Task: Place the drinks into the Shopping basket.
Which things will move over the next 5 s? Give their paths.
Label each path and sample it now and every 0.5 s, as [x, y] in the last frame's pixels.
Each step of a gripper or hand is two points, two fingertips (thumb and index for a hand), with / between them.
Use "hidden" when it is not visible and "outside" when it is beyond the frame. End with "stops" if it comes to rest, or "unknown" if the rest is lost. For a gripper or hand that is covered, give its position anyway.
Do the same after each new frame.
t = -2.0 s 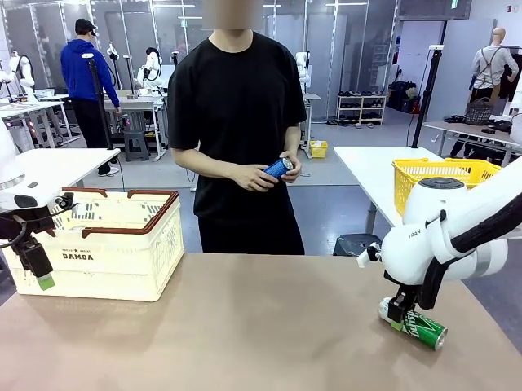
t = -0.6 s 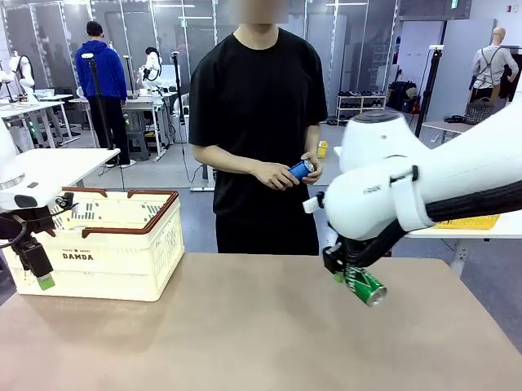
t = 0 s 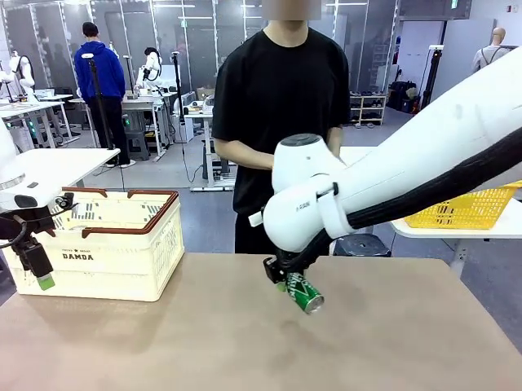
green soda can: [300, 290] [277, 310] [271, 314] [272, 313] [277, 309] [283, 306] [287, 305] stops
blue Pocari Sweat can: hidden [311, 175] [302, 176] [294, 178] hidden hidden [291, 180] [292, 181] [293, 184] [295, 189] [304, 221]
hand on the left: [302, 169]/[311, 182] [303, 169]/[309, 182] [294, 171]/[300, 184] [285, 173]/[294, 186] [284, 173]/[292, 186] [285, 173]/[292, 185] [286, 173]/[293, 185] [287, 174]/[295, 185] [289, 178]/[297, 189] [290, 184]/[298, 195] [297, 212]/[307, 226]
hand on the right: outside [317, 160]/[322, 179] [307, 160]/[313, 179] [297, 160]/[305, 179] outside outside [294, 160]/[304, 177] [294, 160]/[305, 177] [300, 178]/[309, 193] [309, 208]/[315, 220] outside
robot's left gripper: [47, 287]/[33, 269] [47, 287]/[33, 269] [47, 287]/[33, 269] [47, 287]/[33, 269] [47, 288]/[33, 269] [47, 288]/[33, 269] [47, 288]/[33, 269] [47, 288]/[33, 269] [49, 288]/[37, 268] [90, 276]/[85, 253] [159, 266]/[157, 242]
robot's right gripper: [301, 278]/[283, 287] [277, 298]/[258, 307] [274, 301]/[251, 312] [276, 297]/[251, 310] [294, 272]/[269, 288] [374, 269]/[351, 287] [436, 274]/[417, 294] [452, 284]/[433, 303] stops

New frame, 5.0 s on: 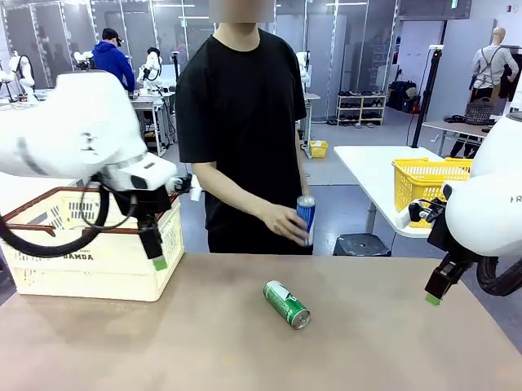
blue Pocari Sweat can: [304, 221] [308, 272] stops
blue Pocari Sweat can: hidden hidden hidden hidden hidden hidden [445, 177] [383, 163] [308, 174] [288, 176] [282, 173]
hand on the left: [297, 212]/[307, 226] [299, 257]/[306, 278] [295, 250]/[300, 266] [279, 239]/[280, 249] [265, 242]/[263, 253] [260, 241]/[259, 249] [253, 242]/[250, 252] [267, 230]/[268, 242] [281, 186]/[292, 199] [278, 174]/[289, 187] [271, 172]/[281, 184]
hand on the right: outside [307, 204]/[310, 212] [318, 205]/[319, 213] [336, 207]/[336, 217] [366, 201]/[371, 209] [423, 182]/[441, 185] [435, 171]/[454, 168] [379, 154]/[398, 156] [308, 158]/[321, 171] [291, 159]/[301, 175] [286, 157]/[294, 174]
robot's left gripper: [159, 266]/[157, 242] [196, 282]/[194, 261] [208, 293]/[207, 272] [182, 278]/[186, 252] [133, 290]/[140, 260] [155, 290]/[161, 260] [207, 287]/[207, 261] [209, 289]/[209, 262] [209, 281]/[210, 255] [238, 268]/[250, 241] [258, 280]/[282, 259]

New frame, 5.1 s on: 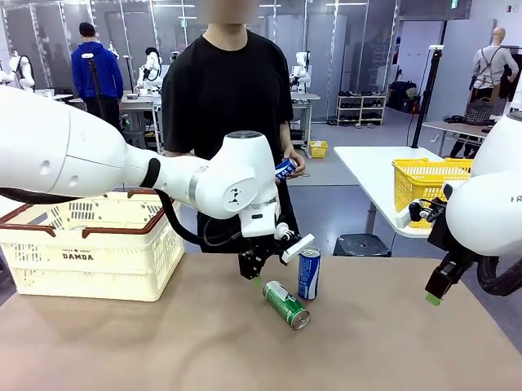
green soda can: [287, 305] [287, 305] [287, 305] [287, 305] [285, 306] [285, 307] [284, 309] [284, 310] [282, 308] [264, 276] [250, 264]
blue Pocari Sweat can: [281, 173] [296, 173] [312, 172] [326, 173] [337, 175] [343, 175] [332, 174] [322, 173] [312, 172] [302, 172] [288, 172]
hand on the left: [270, 172]/[279, 183] [286, 171]/[296, 182] [304, 171]/[316, 180] [319, 173]/[331, 181] [330, 175]/[342, 182] [335, 175]/[346, 183] [326, 173]/[336, 182] [316, 170]/[326, 180] [305, 168]/[314, 178] [294, 167]/[304, 178] [281, 167]/[290, 178]
hand on the right: [285, 157]/[293, 174] [299, 156]/[309, 172] [314, 156]/[325, 170] [329, 156]/[340, 171] [340, 157]/[350, 172] [345, 158]/[356, 173] [332, 160]/[343, 175] [320, 162]/[330, 177] [308, 163]/[317, 179] [297, 163]/[308, 179] [284, 163]/[293, 180]
robot's left gripper: [260, 282]/[285, 262] [262, 283]/[288, 263] [262, 292]/[289, 274] [262, 302]/[291, 286] [263, 309]/[291, 294] [261, 311]/[290, 296] [266, 311]/[284, 300] [275, 309]/[278, 307] [269, 313]/[284, 302] [252, 286]/[266, 272] [220, 260]/[234, 246]

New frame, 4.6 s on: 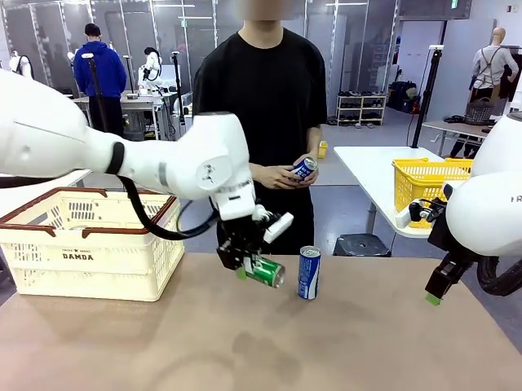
green soda can: [260, 269] [247, 263] [242, 262] [225, 235] [171, 198] [125, 181] [120, 186] [122, 192] [124, 207] [128, 226] [131, 235]
blue Pocari Sweat can: [300, 172] [285, 172] [275, 172] [272, 172] [277, 172] [287, 172] [299, 172] [307, 173] [314, 174] [316, 174] [312, 173]
hand on the left: [292, 167]/[303, 178] [279, 166]/[286, 178] [268, 166]/[274, 177] [265, 167]/[271, 177] [270, 167]/[274, 177] [280, 167]/[284, 176] [291, 168]/[296, 177] [299, 170]/[304, 178] [306, 171]/[311, 179] [307, 171]/[313, 179] [303, 171]/[309, 179]
hand on the right: [295, 164]/[306, 179] [281, 163]/[290, 180] [270, 162]/[279, 180] [267, 163]/[277, 179] [272, 163]/[282, 180] [282, 163]/[292, 180] [294, 163]/[304, 180] [302, 164]/[312, 180] [308, 165]/[319, 181] [309, 165]/[321, 181] [305, 165]/[317, 181]
robot's left gripper: [246, 277]/[259, 264] [220, 261]/[234, 247] [227, 267]/[240, 253] [209, 245]/[223, 231] [150, 195]/[162, 182] [108, 189]/[117, 176] [109, 197]/[117, 183] [110, 199]/[118, 186] [113, 217]/[121, 204] [117, 235]/[126, 223] [123, 250]/[131, 239]

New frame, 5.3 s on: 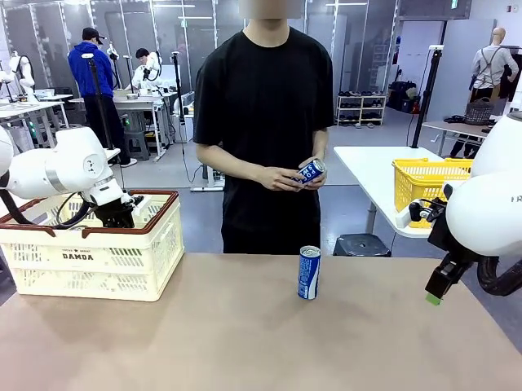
blue Pocari Sweat can: [308, 173] [300, 173] [294, 172] [297, 171] [305, 171] [312, 172] [316, 173] [321, 174] [327, 175] [333, 176] [338, 176]
hand on the left: [299, 172]/[304, 178] [291, 171]/[297, 178] [285, 171]/[291, 178] [287, 169]/[293, 176] [295, 169]/[302, 175] [302, 169]/[308, 175] [307, 169]/[312, 175] [312, 170]/[315, 176] [312, 175]/[314, 183] [312, 181]/[313, 190] [303, 193]/[303, 202]
hand on the right: [300, 165]/[312, 181] [293, 165]/[305, 181] [287, 165]/[300, 180] [289, 164]/[302, 179] [298, 163]/[311, 178] [306, 164]/[317, 179] [311, 165]/[321, 181] [316, 165]/[326, 183] [323, 166]/[330, 184] [329, 167]/[335, 186] [334, 167]/[340, 187]
robot's left gripper: [123, 255]/[132, 244] [123, 259]/[131, 249] [127, 259]/[136, 248] [121, 258]/[133, 242] [120, 256]/[133, 240] [120, 257]/[133, 241] [118, 253]/[131, 237] [106, 223]/[121, 205] [90, 237]/[109, 211] [74, 291]/[99, 261] [66, 303]/[94, 274]

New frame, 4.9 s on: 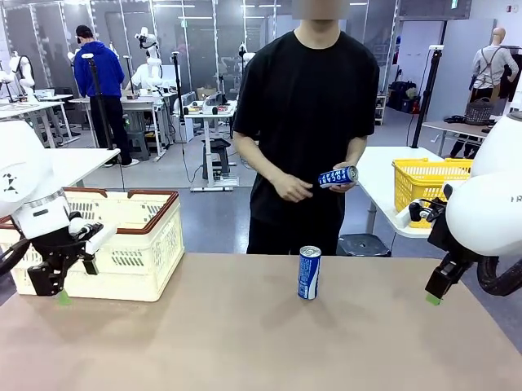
blue Pocari Sweat can: [338, 177] [337, 175] [338, 175] [342, 178] [369, 234] [375, 258] [381, 282] [383, 287] stops
hand on the left: [312, 186]/[312, 195] [270, 221]/[268, 229] [243, 243]/[240, 250] [240, 244]/[236, 252] [235, 244]/[231, 253] [237, 244]/[233, 251] [240, 243]/[236, 250] [248, 242]/[244, 249] [258, 240]/[254, 248] [267, 239]/[263, 247] [252, 240]/[248, 248]
hand on the right: [334, 167]/[339, 187] [332, 166]/[341, 184] [332, 167]/[344, 183] [335, 170]/[350, 186] [356, 226]/[383, 232] [355, 235]/[382, 241] [354, 244]/[381, 251] [352, 240]/[372, 247] [349, 232]/[361, 240] [346, 224]/[350, 234] [337, 233]/[340, 239]
robot's left gripper: [66, 303]/[94, 274] [68, 303]/[95, 274] [89, 297]/[119, 269] [163, 261]/[186, 235] [234, 246]/[252, 223] [258, 254]/[276, 234] [220, 245]/[242, 223] [178, 277]/[202, 251] [184, 277]/[207, 250] [228, 254]/[250, 230] [270, 249]/[289, 226]

